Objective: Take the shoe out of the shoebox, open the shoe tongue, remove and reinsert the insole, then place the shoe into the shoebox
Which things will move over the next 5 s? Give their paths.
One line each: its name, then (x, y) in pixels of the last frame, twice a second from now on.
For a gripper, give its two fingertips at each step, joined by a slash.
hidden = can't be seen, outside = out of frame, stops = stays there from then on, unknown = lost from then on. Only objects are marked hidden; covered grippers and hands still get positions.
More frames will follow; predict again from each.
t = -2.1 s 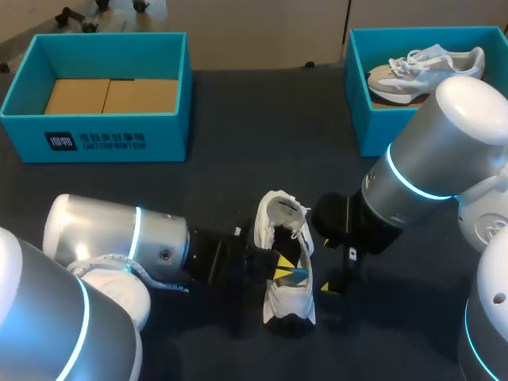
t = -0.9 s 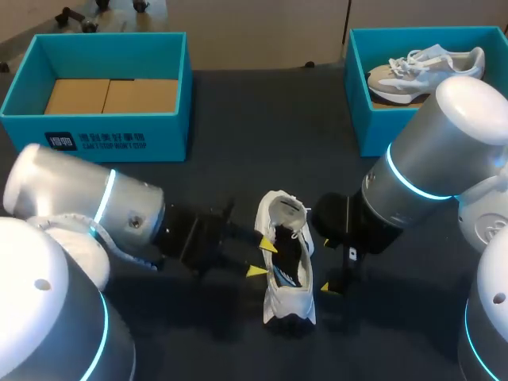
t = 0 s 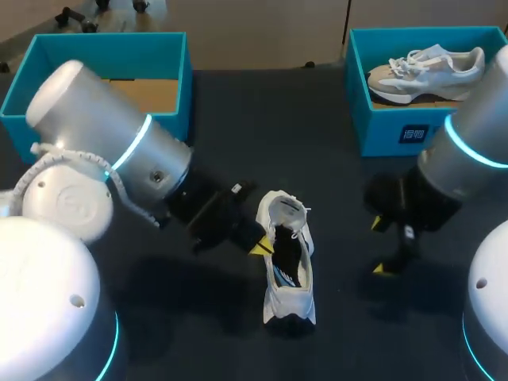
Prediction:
robot's left gripper: (270, 251)/(269, 252) (273, 250)/(272, 251) (272, 242)/(271, 243) (280, 249)/(279, 250) (280, 251)/(279, 251) (272, 262)/(271, 262) (278, 272)/(277, 271) (278, 279)/(277, 279) (288, 285)/(287, 285) (281, 267)/(280, 267) (278, 277)/(277, 277)
robot's right gripper: (380, 272)/(378, 234) (407, 270)/(408, 232) (430, 260)/(433, 226) (445, 254)/(450, 223) stops

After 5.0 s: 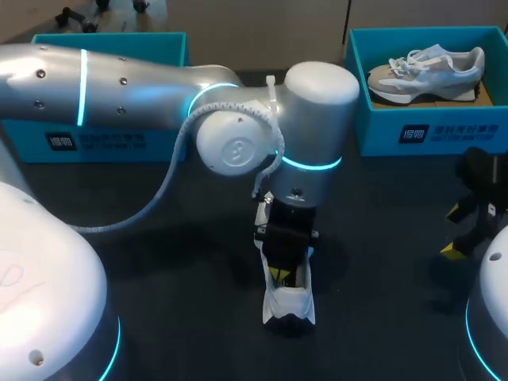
robot's left gripper: (278, 277)/(277, 277) (290, 278)/(289, 278) (281, 280)/(280, 280) (286, 294)/(286, 293) (286, 287)/(285, 287) (277, 293)/(277, 293) (290, 285)/(289, 285) (291, 268)/(290, 268) (284, 261)/(283, 261) (284, 264)/(284, 264) (295, 260)/(277, 262)

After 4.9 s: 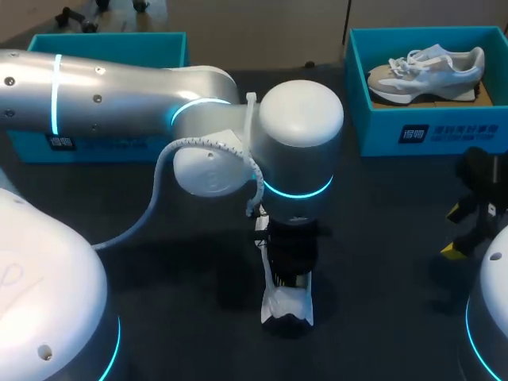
robot's left gripper: (293, 261)/(280, 262) (307, 258)/(264, 261) (307, 244)/(263, 247) (306, 224)/(261, 228) (298, 188)/(253, 195) (294, 175)/(265, 180) (294, 188)/(277, 191) (292, 206)/(277, 208) (287, 230)/(272, 230) (293, 214)/(278, 215) (292, 234)/(284, 234)

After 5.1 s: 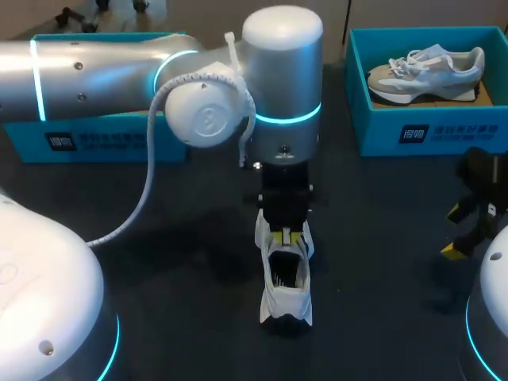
robot's left gripper: (290, 241)/(282, 241) (289, 236)/(281, 236) (287, 257)/(276, 257) (298, 241)/(286, 243) (300, 228)/(263, 241) (299, 228)/(252, 245) (291, 250)/(261, 282) (280, 248)/(273, 289) (280, 273)/(276, 317) (288, 283)/(286, 325) (287, 296)/(288, 337)

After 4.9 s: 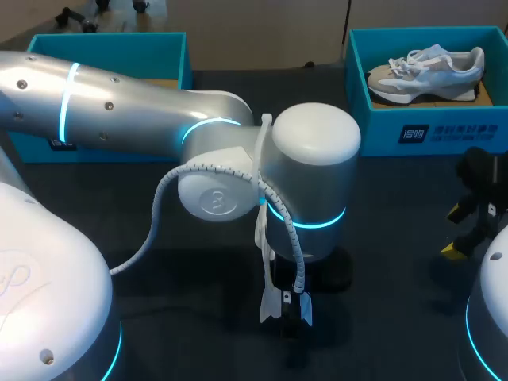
white sneaker with black logo: (285, 263) (285, 263) (284, 249) (280, 225) (263, 183) (238, 137) (225, 95) (213, 56) (209, 52) (154, 21) (102, 19)
robot's left gripper: (288, 294)/(289, 337) (286, 307)/(287, 333) (287, 314)/(287, 322) (286, 286)/(286, 293) (264, 233)/(264, 240) (234, 187)/(233, 193) (216, 135)/(214, 139) (201, 91)/(199, 95) (196, 88)/(194, 92) (139, 47)/(138, 50) (89, 48)/(88, 52)

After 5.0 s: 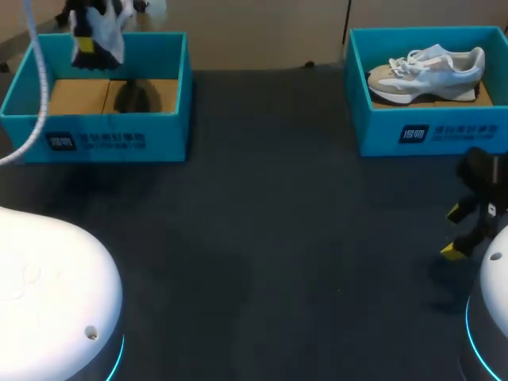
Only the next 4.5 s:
white sneaker with black logo: (102, 19) (71, 19) (64, 17) (67, 19) (75, 26) (83, 33) (82, 42) (81, 43) (87, 48) (94, 65)
robot's left gripper: (89, 48)/(88, 52) (50, 51)/(48, 54) (47, 49)/(45, 53) (38, 43)/(34, 46) (24, 48)/(18, 50) (20, 46)/(13, 46) (14, 43)/(8, 43) (15, 44)/(9, 43) (25, 50)/(18, 49) (33, 64)/(27, 63)

